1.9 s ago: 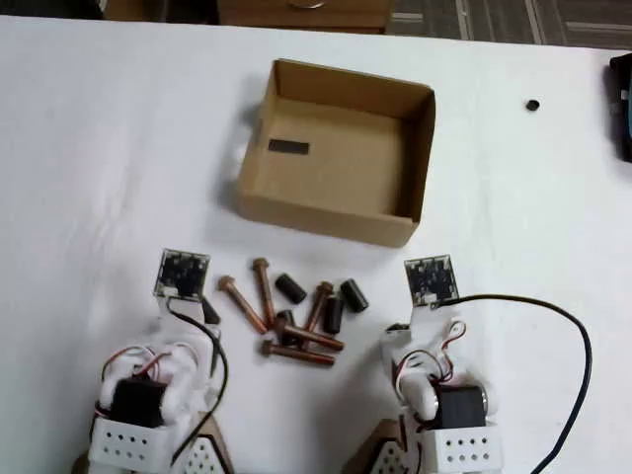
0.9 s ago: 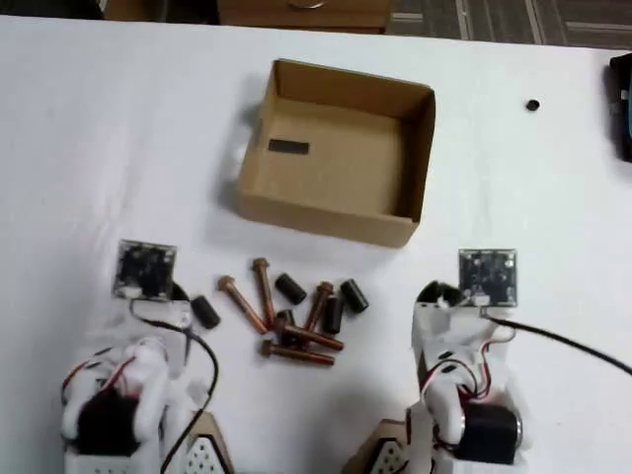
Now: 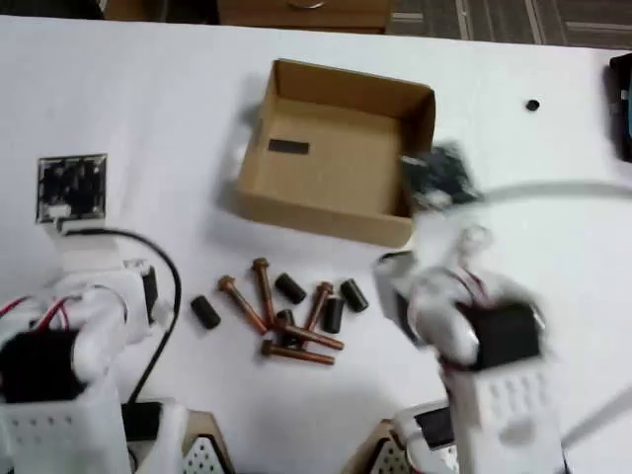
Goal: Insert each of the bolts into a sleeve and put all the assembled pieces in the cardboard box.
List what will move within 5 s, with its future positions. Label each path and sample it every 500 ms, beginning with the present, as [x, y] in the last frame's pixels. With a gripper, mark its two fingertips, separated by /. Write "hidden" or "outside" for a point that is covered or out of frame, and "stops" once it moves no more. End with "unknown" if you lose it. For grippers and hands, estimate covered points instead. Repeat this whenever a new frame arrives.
black sleeve: [354, 295] [354, 295] [354, 295] [354, 295] [353, 296] [360, 289] [372, 276] hidden hidden hidden hidden
left gripper: [133, 294]/[141, 294] [145, 304]/[152, 304] [147, 307]/[154, 307] [147, 307]/[154, 307] [149, 309]/[157, 308] [153, 309]/[172, 304] [180, 294]/[214, 283] [219, 280]/[254, 269] [218, 290]/[251, 276] [218, 295]/[251, 281] [222, 299]/[249, 283]
right gripper: [388, 269]/[399, 263] [333, 287]/[359, 275] [329, 296]/[363, 282] [331, 301]/[365, 286] [336, 302]/[364, 289] [349, 292]/[370, 282] [378, 259]/[400, 253] [404, 230]/[426, 227] stops

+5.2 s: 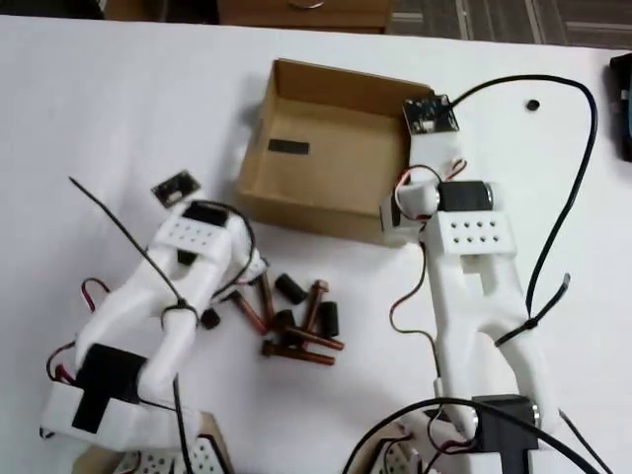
black sleeve: hidden hidden hidden hidden [445, 177] [415, 265] [381, 321] [326, 305] [289, 296] [282, 298] [282, 299]
copper bolt: [242, 304] [244, 304] [246, 303] [226, 262] [201, 211] [228, 240] [239, 276] [249, 241] [257, 223] [261, 231] [268, 242]
left gripper: [223, 300]/[248, 283] [226, 297]/[245, 284] [229, 293]/[242, 285] [212, 248]/[224, 242] [189, 194]/[201, 189] [216, 211]/[237, 212] [222, 248]/[246, 254] [230, 216]/[255, 220] [235, 198]/[260, 201] [239, 206]/[265, 208] [246, 216]/[272, 218]
right gripper: [404, 228]/[426, 225] [404, 228]/[426, 225] [404, 228]/[426, 225] [414, 205]/[440, 203] [426, 177]/[457, 176] [398, 263]/[430, 259] [366, 321]/[395, 315] [314, 305]/[339, 297] [277, 298]/[301, 288] [270, 301]/[294, 290] [270, 302]/[294, 291]

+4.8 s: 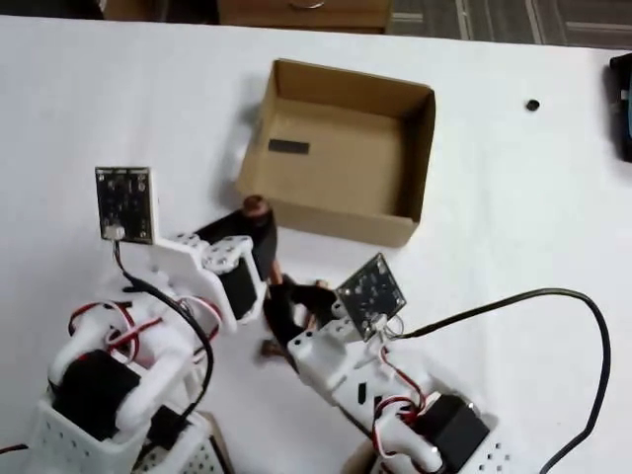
black sleeve: [282, 298] [282, 299] [283, 301] [285, 303] [313, 283] [340, 264] [388, 172] hidden hidden hidden hidden
copper bolt: [266, 238] [271, 247] [274, 256] [278, 265] [308, 266] [339, 267] [388, 180] [398, 146] [399, 181] hidden hidden
left gripper: [244, 212]/[270, 214] [249, 221]/[275, 223] [253, 229]/[278, 232] [257, 238]/[281, 241] [247, 221]/[303, 247] [238, 204]/[324, 254] [201, 223]/[212, 225] [175, 262]/[185, 266] [173, 268]/[183, 271] [174, 271]/[184, 274] [177, 273]/[186, 276]
right gripper: [270, 301]/[294, 290] [270, 303]/[294, 291] [271, 304]/[295, 292] [274, 306]/[297, 293] [303, 282]/[326, 273] [332, 259]/[354, 252] [371, 168]/[400, 166] [387, 140]/[411, 140] [387, 174]/[411, 173] [384, 178]/[413, 174] [379, 161]/[416, 156]

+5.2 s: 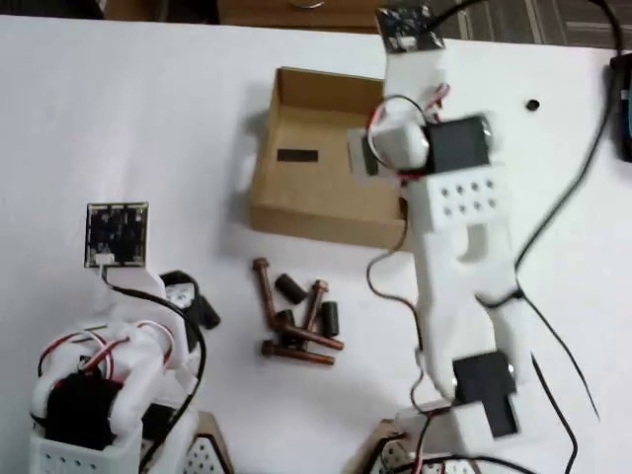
left gripper: [178, 274]/[187, 276] [178, 274]/[187, 276] [179, 274]/[188, 276] [179, 274]/[188, 276] [179, 274]/[188, 276] [179, 274]/[188, 276] [179, 274]/[188, 276] [179, 274]/[188, 276] [178, 272]/[187, 275] [193, 262]/[202, 265] [223, 263]/[240, 265]
right gripper: [377, 154]/[417, 148] [369, 229]/[404, 223] [354, 295]/[384, 288] [318, 319]/[347, 311] [313, 324]/[345, 317] [312, 324]/[345, 318] [313, 323]/[344, 317] [317, 321]/[342, 317] [339, 310]/[359, 306] [389, 272]/[411, 273] [438, 240]/[463, 246]

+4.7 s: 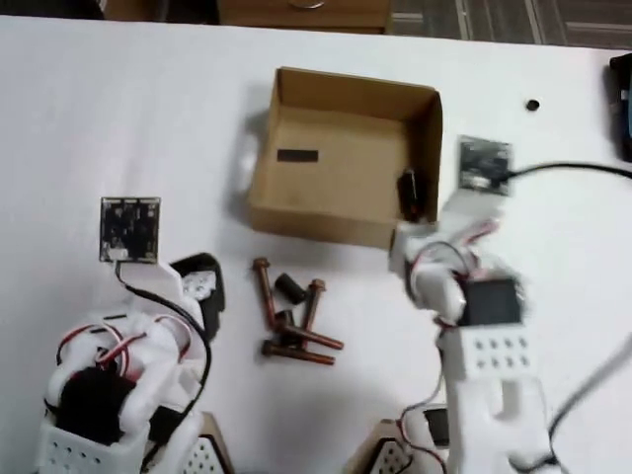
black sleeve: hidden [486, 226] [486, 226] [485, 227] [485, 228] [485, 228] [485, 228] [485, 228] [485, 228] [456, 220] [390, 248]
copper bolt: [266, 292] [266, 292] [266, 292] [266, 292] [266, 292] [266, 292] [266, 292] [265, 292] [265, 289] [249, 251] [235, 217]
left gripper: [202, 256]/[212, 259] [237, 267]/[258, 269] [252, 275]/[280, 274] [250, 277]/[281, 271] [249, 278]/[280, 270] [252, 279]/[283, 273] [255, 279]/[288, 277] [256, 280]/[283, 275] [257, 276]/[271, 274] [240, 226]/[258, 226] [220, 189]/[243, 192]
right gripper: [415, 252]/[437, 255] [454, 233]/[480, 241] [469, 225]/[497, 235] [468, 226]/[496, 236] [468, 226]/[496, 236] [468, 226]/[496, 236] [468, 226]/[496, 236] [468, 226]/[496, 236] [468, 226]/[496, 236] [438, 219]/[468, 223] [375, 250]/[403, 245]

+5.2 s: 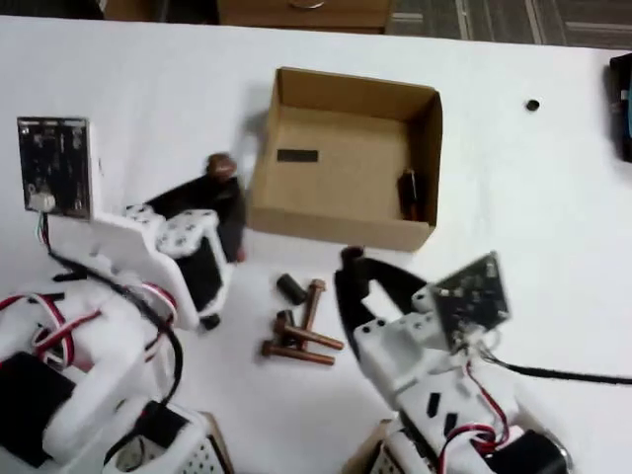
black sleeve: [354, 270] [325, 291] [319, 285] [327, 270] [330, 265] [331, 262] [332, 260] [344, 255] [358, 249] [405, 205] hidden
copper bolt: [230, 205] [315, 190] [319, 188] [321, 181] [323, 190] [326, 203] [328, 216] [342, 234] [358, 253] [405, 208] [408, 139]
left gripper: [211, 178]/[237, 182] [300, 158]/[327, 167] [303, 158]/[331, 166] [302, 156]/[330, 160] [305, 165]/[332, 168] [309, 177]/[335, 180] [313, 188]/[337, 192] [316, 196]/[358, 211] [319, 202]/[383, 231] [253, 202]/[272, 210] [174, 254]/[183, 254]
right gripper: [341, 273]/[367, 264] [312, 296]/[337, 286] [305, 289]/[331, 278] [313, 272]/[339, 264] [316, 267]/[341, 258] [317, 264]/[342, 254] [318, 262]/[343, 251] [330, 257]/[356, 246] [346, 251]/[372, 242] [390, 198]/[420, 199] [395, 132]/[422, 135]

